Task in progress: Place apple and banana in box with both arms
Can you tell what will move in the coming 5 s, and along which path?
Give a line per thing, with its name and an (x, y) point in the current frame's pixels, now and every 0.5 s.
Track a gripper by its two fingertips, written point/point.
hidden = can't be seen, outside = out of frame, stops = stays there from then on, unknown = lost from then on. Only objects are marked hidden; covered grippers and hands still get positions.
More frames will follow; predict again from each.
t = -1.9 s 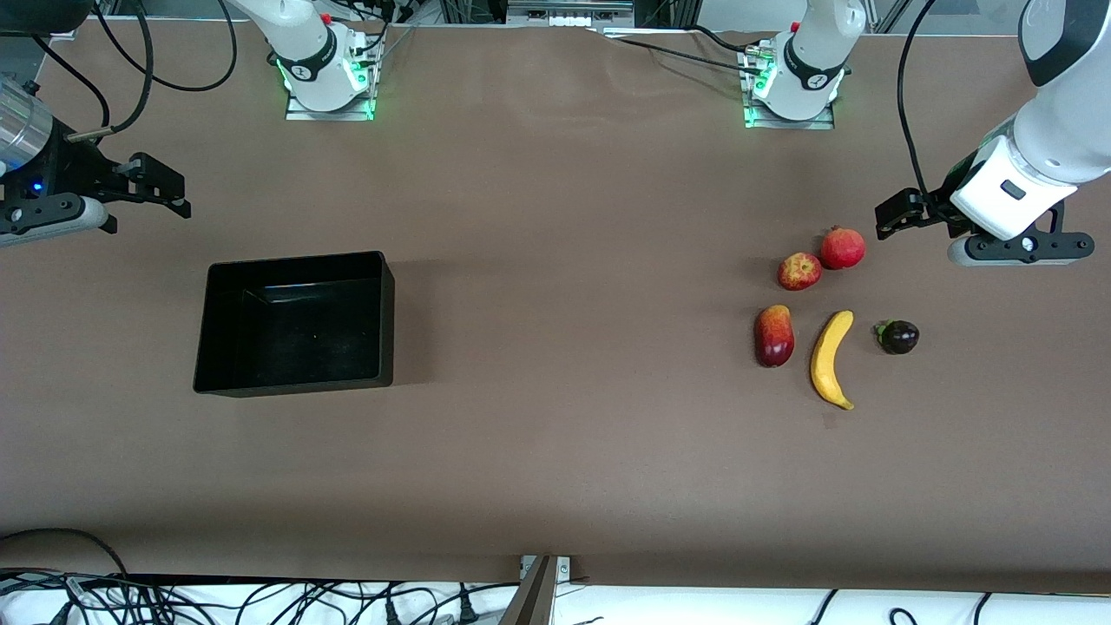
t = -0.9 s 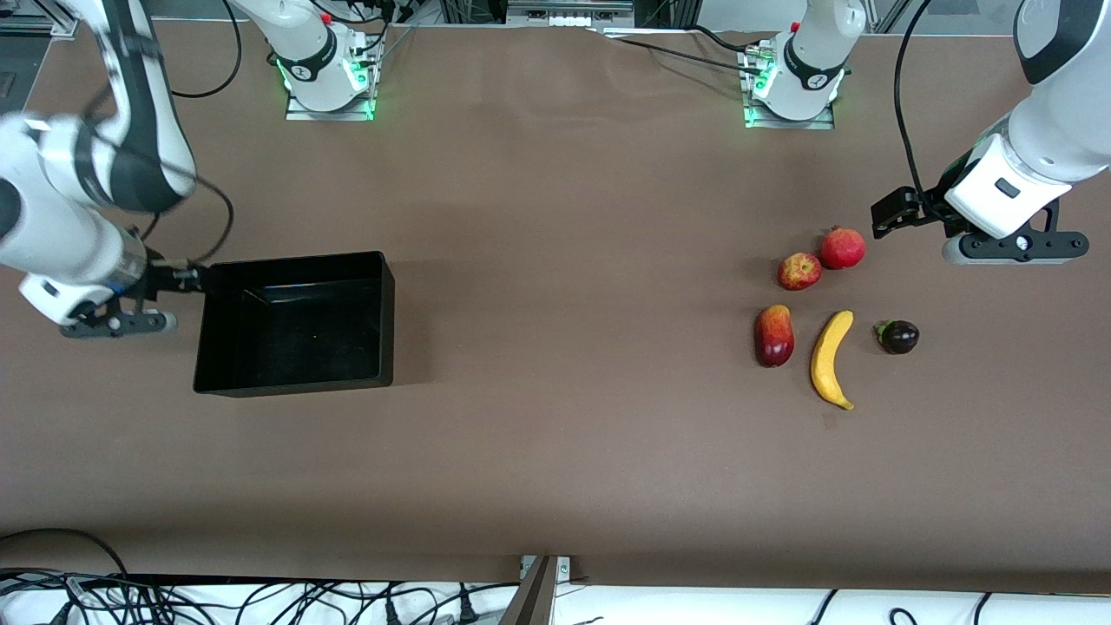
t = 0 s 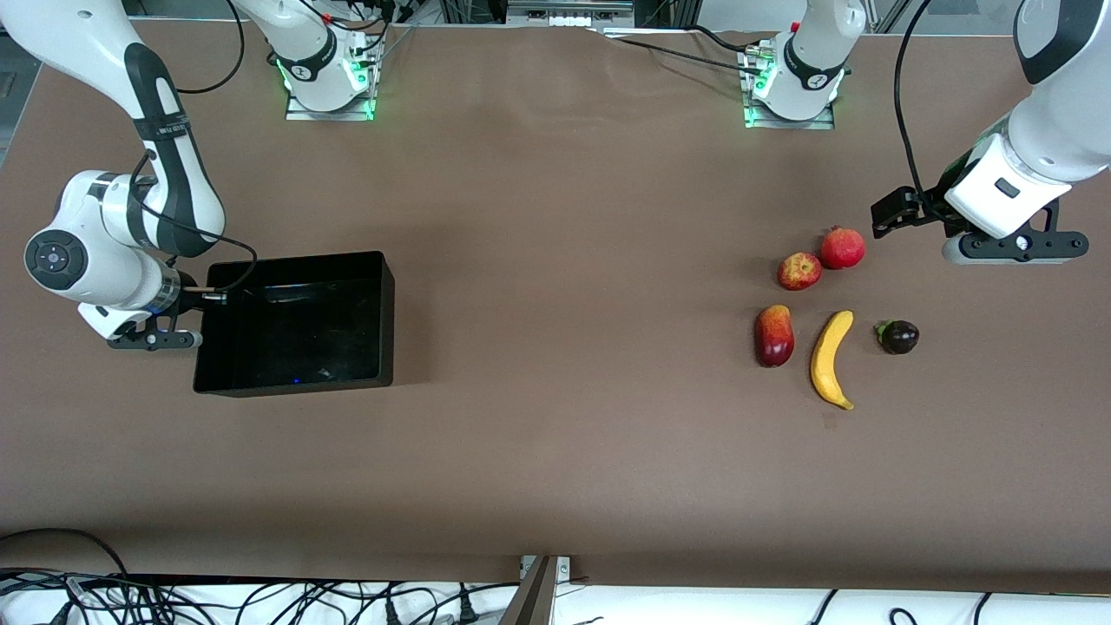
black box: (295, 323) (303, 331) (436, 345) (584, 329) (660, 322) stops
robot's left gripper: (878, 232)/(943, 231) (878, 232)/(943, 231) (879, 232)/(945, 231) (880, 231)/(945, 230) (875, 230)/(940, 229) (862, 258)/(921, 271) (822, 271)/(872, 288) (795, 269)/(838, 287) (780, 260)/(822, 278) (783, 264)/(813, 279) (811, 277)/(849, 293)
robot's right gripper: (202, 306)/(224, 306) (220, 308)/(224, 308) (341, 320)/(344, 320) (515, 287)/(518, 288) (577, 288)/(580, 288) (574, 294)/(591, 294) (416, 297)/(473, 298) (246, 240)/(308, 235) (169, 227)/(233, 218) (163, 230)/(230, 220) (138, 228)/(207, 221)

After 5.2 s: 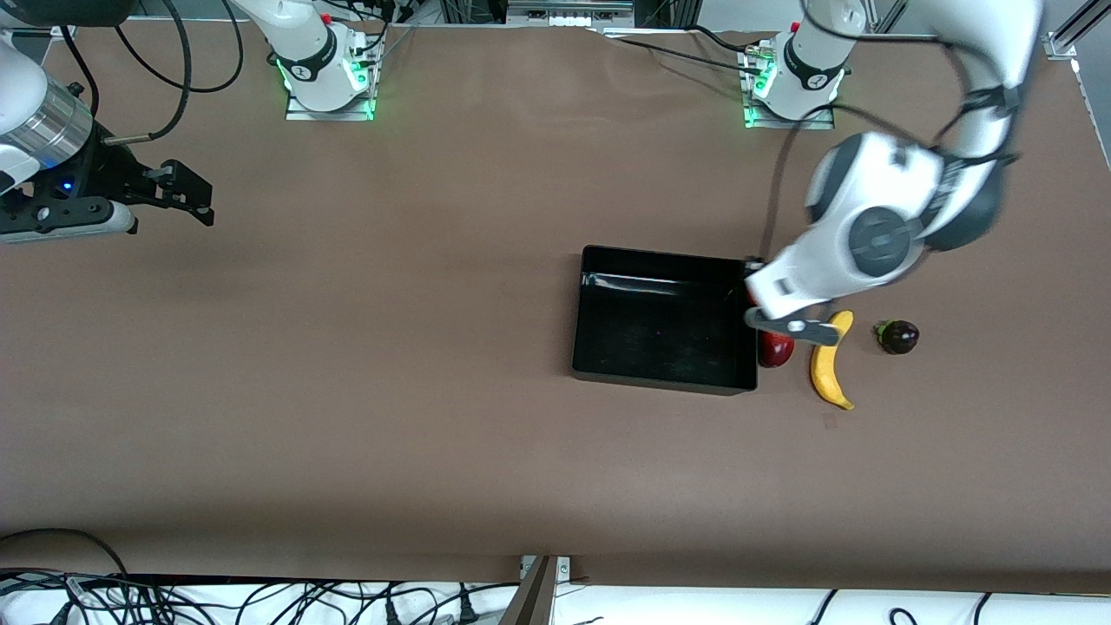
yellow banana: (830, 359) (830, 359) (830, 359) (830, 359) (831, 361) (835, 364) (793, 355) (697, 331) (643, 318) (638, 318) (633, 318)
robot's left gripper: (754, 280)/(793, 290) (691, 296)/(725, 301) (689, 293)/(737, 298) (801, 338)/(854, 346) (812, 360)/(857, 373) (810, 360)/(835, 368) (825, 352)/(844, 359) (679, 294)/(697, 302) (625, 302)/(642, 308) (631, 314)/(667, 325) (775, 325)/(837, 330)

